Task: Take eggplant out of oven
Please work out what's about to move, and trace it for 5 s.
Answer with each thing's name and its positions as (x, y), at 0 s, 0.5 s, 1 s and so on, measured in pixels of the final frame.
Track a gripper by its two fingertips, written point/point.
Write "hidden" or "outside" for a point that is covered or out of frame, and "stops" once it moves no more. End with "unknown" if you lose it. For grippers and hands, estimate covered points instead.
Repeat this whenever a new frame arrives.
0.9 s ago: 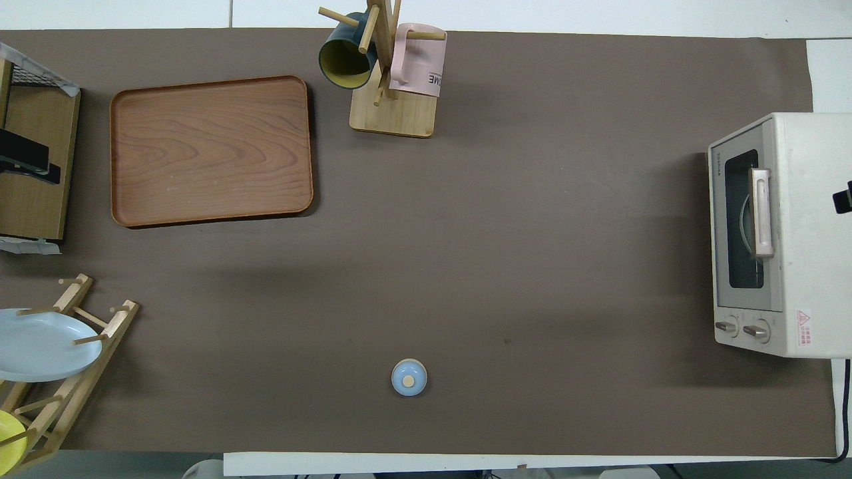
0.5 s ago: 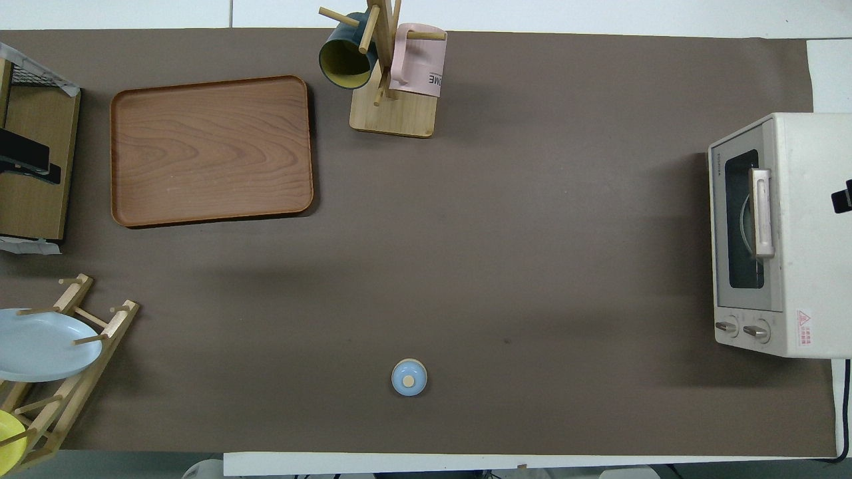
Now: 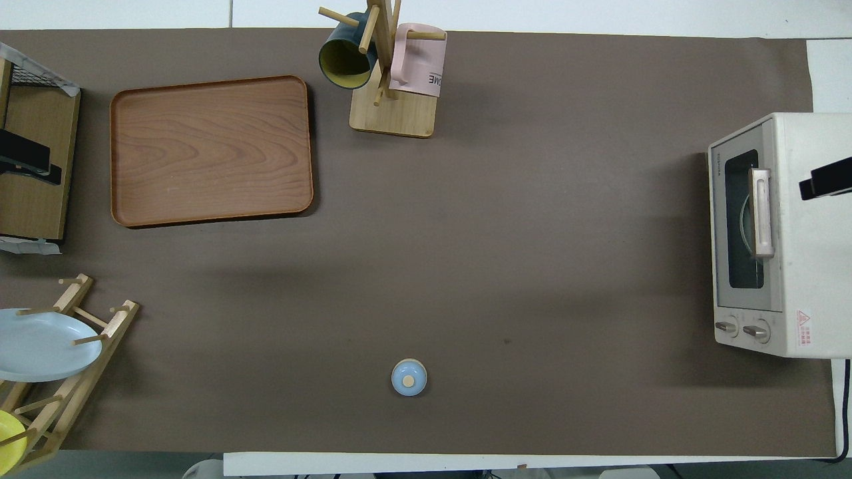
toaster oven door: (743, 217) (743, 217) (738, 216) (705, 219) (670, 226) stops
light green plate: (743, 225) (743, 225) hidden (743, 225) (743, 225) (743, 225) hidden hidden hidden (509, 222) (456, 229)
dark purple eggplant: hidden hidden hidden hidden (723, 237) (723, 237) hidden hidden hidden (516, 220) (461, 227)
robot's right gripper: (849, 184)/(795, 189) (773, 200)/(772, 201) (754, 211)/(753, 211) (678, 211)/(678, 211) (614, 205)/(613, 205) (614, 198)/(591, 201) (700, 223)/(665, 224) (698, 228)/(671, 231) (683, 228)/(682, 229) (570, 219)/(569, 220) (369, 230)/(368, 230)

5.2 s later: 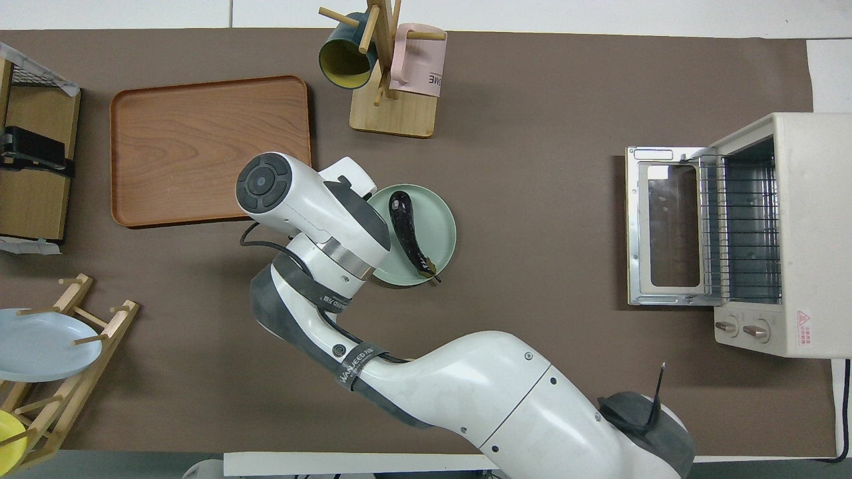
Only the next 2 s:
toaster oven door: (670, 226) (670, 226) (670, 226) (670, 226) (725, 219)
dark purple eggplant: (409, 234) hidden hidden (395, 217) (248, 171)
robot's left gripper: (66, 168)/outside (251, 179)/(196, 187) (414, 217)/(368, 227) (401, 207)/(383, 212) (232, 145)/(212, 148)
robot's right gripper: (356, 231)/(353, 231) (417, 175)/(382, 173) (596, 178)/(596, 178) (617, 218)/(616, 218) (676, 205)/(676, 206)

